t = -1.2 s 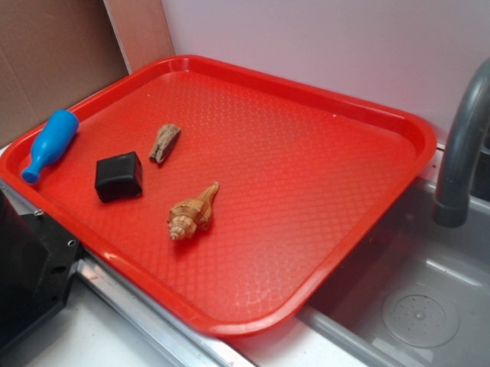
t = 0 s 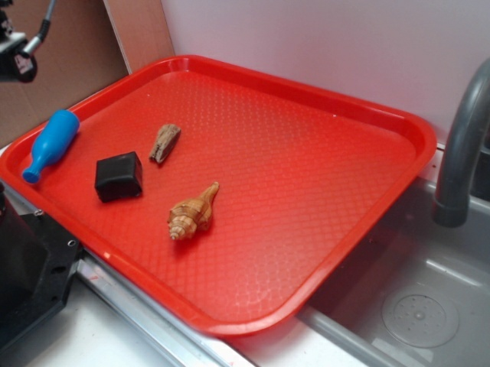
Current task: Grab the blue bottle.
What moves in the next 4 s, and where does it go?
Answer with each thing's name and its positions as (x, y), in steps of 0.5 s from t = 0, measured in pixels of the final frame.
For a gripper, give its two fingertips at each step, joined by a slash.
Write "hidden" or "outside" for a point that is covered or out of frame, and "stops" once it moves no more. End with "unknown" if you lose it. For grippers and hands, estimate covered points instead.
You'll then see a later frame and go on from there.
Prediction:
blue bottle: (52, 144) (52, 144) (52, 144) (62, 142) (65, 143) (60, 120) (55, 65) (54, 2) (52, 0)
robot's right gripper: outside/(19, 75) outside/(47, 117) (25, 139)/(74, 136) (38, 153)/(86, 154) (57, 150)/(96, 151) (51, 142)/(89, 140) (55, 69)/(93, 68) (66, 3)/(101, 6) outside

